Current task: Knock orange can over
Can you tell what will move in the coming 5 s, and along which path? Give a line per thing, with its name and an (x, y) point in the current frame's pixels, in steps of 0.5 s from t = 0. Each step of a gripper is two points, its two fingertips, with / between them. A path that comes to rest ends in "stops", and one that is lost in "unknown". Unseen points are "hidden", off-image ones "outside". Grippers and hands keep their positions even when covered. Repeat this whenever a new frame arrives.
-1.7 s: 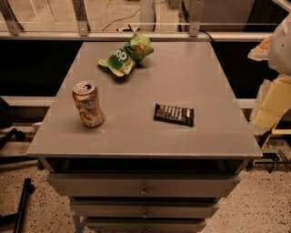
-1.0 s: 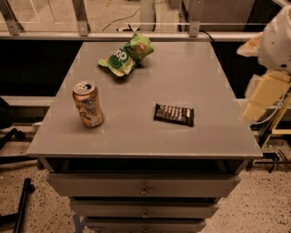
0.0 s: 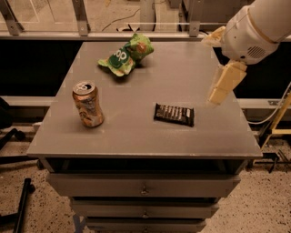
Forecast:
robot gripper: (210, 105)/(202, 41) (179, 92)/(169, 29) (153, 88)/(143, 28) (130, 90)/(121, 33) (121, 95)/(110, 39) (115, 100)/(104, 46) (106, 108)/(95, 56) (97, 116)/(85, 66) (90, 121)/(78, 71) (83, 121)/(74, 79) (79, 117)/(73, 85)

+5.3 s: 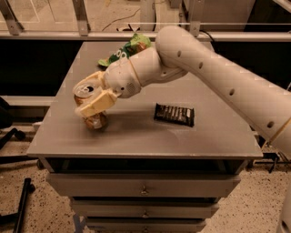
orange can: (90, 106) (100, 99) (113, 90) (114, 88) (110, 88) (103, 90) (98, 93) (95, 92) stops
robot gripper: (78, 112)/(74, 89) (88, 105)/(84, 83) (101, 96)/(95, 76) (104, 98)/(99, 78) (101, 102)/(100, 83) (94, 107)/(92, 87) (89, 112)/(86, 92) (86, 112)/(84, 91) (85, 112)/(83, 91) (86, 117)/(81, 83) (89, 119)/(81, 78)

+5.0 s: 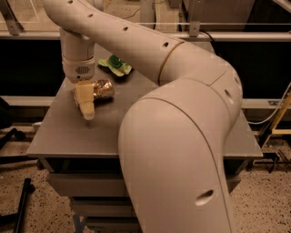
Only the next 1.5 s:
robot gripper: (89, 119)/(81, 78) (100, 119)/(94, 77) (120, 119)/(115, 75) (133, 117)/(129, 74)

